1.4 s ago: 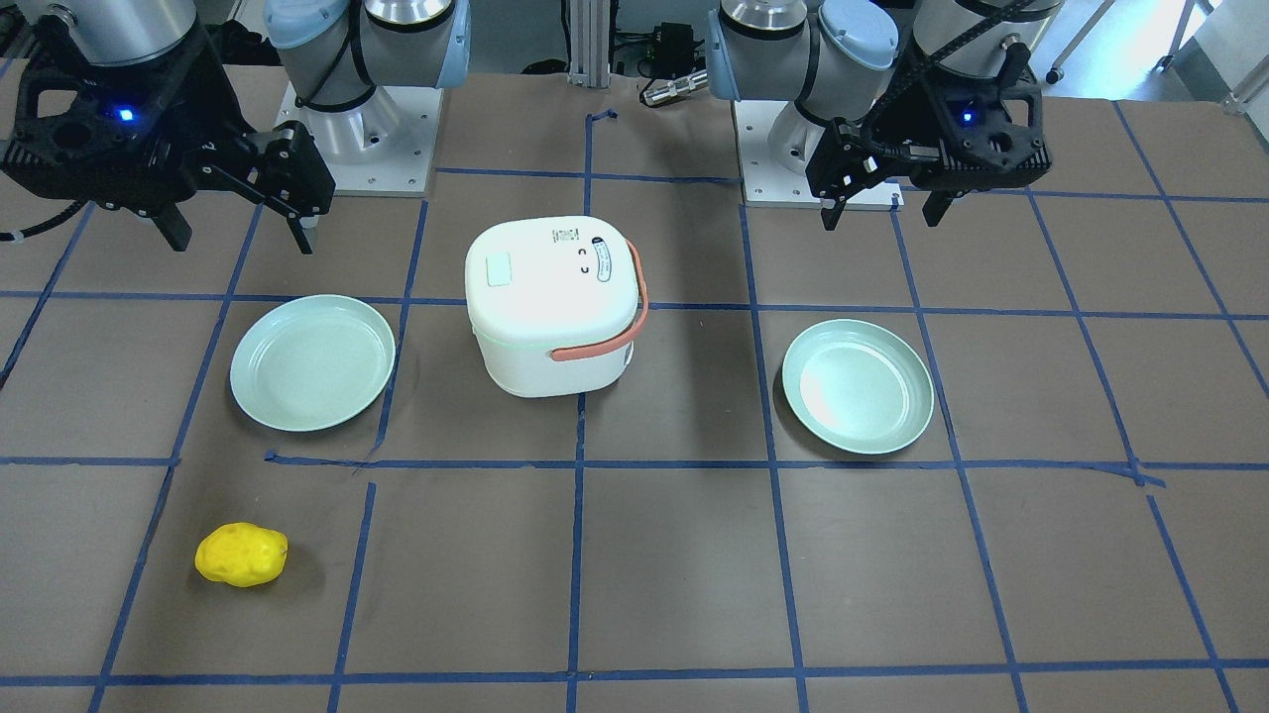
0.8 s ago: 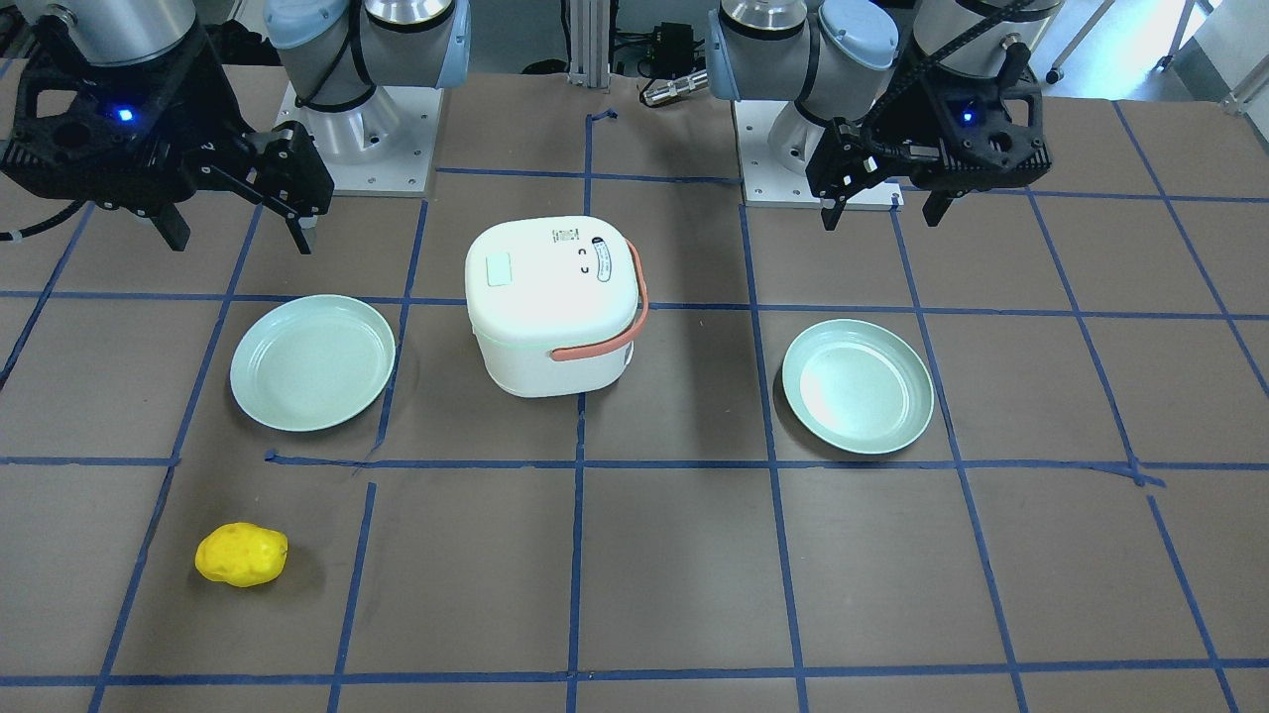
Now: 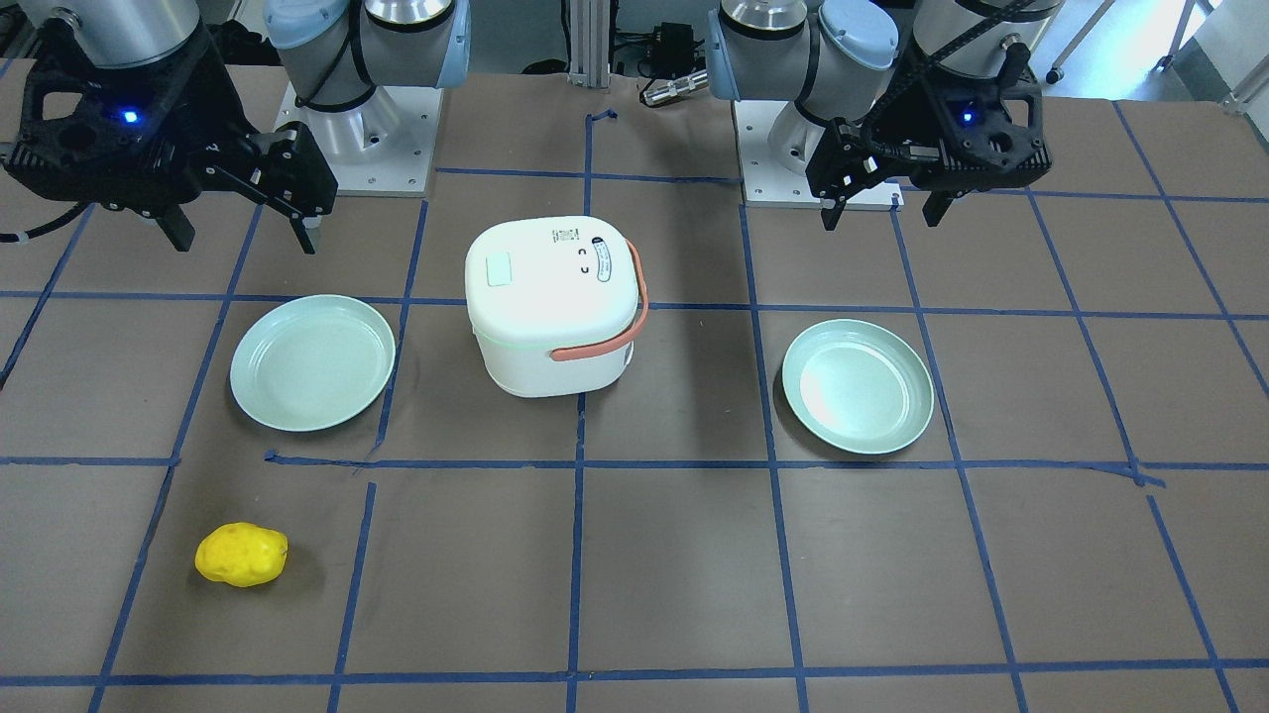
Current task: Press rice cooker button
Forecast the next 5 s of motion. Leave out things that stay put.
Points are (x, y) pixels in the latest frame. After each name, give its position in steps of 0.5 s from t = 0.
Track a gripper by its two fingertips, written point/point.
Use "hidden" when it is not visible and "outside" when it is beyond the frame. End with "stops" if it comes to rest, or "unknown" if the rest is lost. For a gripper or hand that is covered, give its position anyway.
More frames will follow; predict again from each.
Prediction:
white rice cooker lid: (551, 277) (551, 277) (551, 277) (551, 277) (551, 277) (551, 277) (551, 275) (565, 262) (595, 237) (625, 212) (625, 212)
robot's right gripper: (308, 247)/(192, 242) (316, 245)/(206, 241) (395, 243)/(356, 240) (472, 255)/(472, 255) (491, 268)/(491, 268) (491, 271)/(491, 271) (490, 275)/(490, 275) (498, 266)/(453, 266) (417, 256)/(315, 254) (310, 265)/(196, 261) (301, 265)/(187, 261)

